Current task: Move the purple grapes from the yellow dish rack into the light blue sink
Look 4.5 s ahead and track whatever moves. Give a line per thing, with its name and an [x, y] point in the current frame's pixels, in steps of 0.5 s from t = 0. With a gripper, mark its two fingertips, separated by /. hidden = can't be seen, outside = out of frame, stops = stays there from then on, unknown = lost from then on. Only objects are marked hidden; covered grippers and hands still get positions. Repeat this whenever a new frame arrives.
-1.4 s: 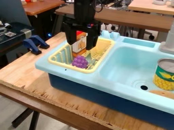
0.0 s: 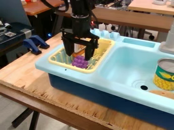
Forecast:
purple toy grapes: [80, 64] [80, 64] [80, 64] [79, 60] [88, 44] [121, 47] [128, 56] [124, 64] [122, 70] [122, 72]
black robot gripper: [70, 56]/[87, 60] [70, 62]/[88, 66] [70, 66]/[88, 70] [70, 64]/[86, 69] [80, 47]/[96, 51] [112, 48]/[129, 53] [119, 57]/[136, 64] [116, 65]/[132, 72] [113, 69]/[130, 77] [112, 69]/[130, 77]

